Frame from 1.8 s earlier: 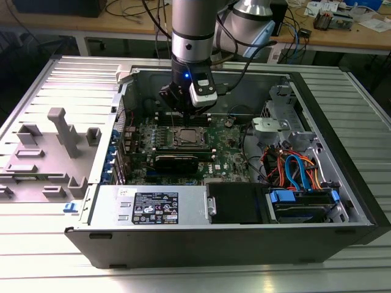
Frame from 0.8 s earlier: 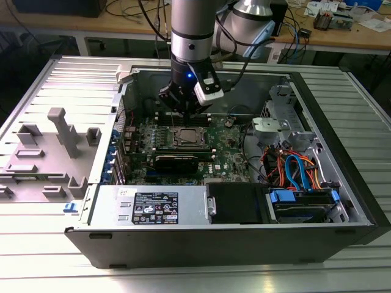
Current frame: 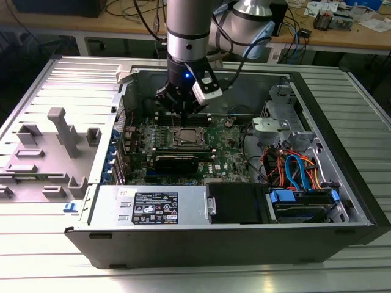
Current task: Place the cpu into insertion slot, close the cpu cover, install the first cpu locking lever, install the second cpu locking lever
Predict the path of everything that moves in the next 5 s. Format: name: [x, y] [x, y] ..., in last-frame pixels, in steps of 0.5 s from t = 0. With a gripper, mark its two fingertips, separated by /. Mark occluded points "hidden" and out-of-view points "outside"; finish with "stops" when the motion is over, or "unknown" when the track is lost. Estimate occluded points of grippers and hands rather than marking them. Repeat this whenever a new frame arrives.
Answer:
gripper: [184, 124]/[183, 124] [179, 124]/[179, 124] [177, 124]/[177, 124] [176, 124]/[176, 124] [170, 124]/[170, 124] [169, 123]/[169, 123] [169, 122]/[169, 122] [168, 120]/[168, 120] [167, 119]/[167, 119] stops

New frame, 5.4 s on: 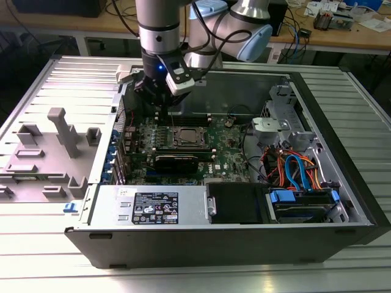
metal cpu locking lever: [172, 120] [172, 120] [172, 120] [174, 120] [176, 120] [179, 120] [182, 121] stops
gripper: [165, 117]/[165, 117] [165, 116]/[165, 116] [164, 116]/[164, 116] [165, 114]/[164, 114] [165, 113]/[165, 113] [168, 113]/[168, 113] [173, 112]/[173, 112] [176, 113]/[176, 113] stops

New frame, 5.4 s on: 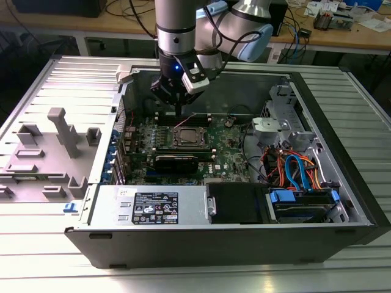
gripper: [178, 115]/[178, 115] [180, 116]/[180, 116] [182, 117]/[181, 117] [184, 117]/[184, 117] [186, 118]/[186, 118] [189, 118]/[189, 118] [192, 120]/[191, 120] [193, 121]/[193, 121] [194, 123]/[194, 123] stops

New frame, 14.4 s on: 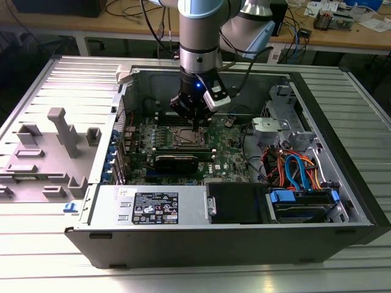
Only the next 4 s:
gripper: [196, 129]/[196, 129] [196, 129]/[196, 129] [196, 129]/[196, 129] [196, 128]/[195, 128] [196, 132]/[195, 132] [196, 131]/[196, 131] [196, 134]/[196, 134] [195, 140]/[195, 140] [193, 141]/[193, 141]

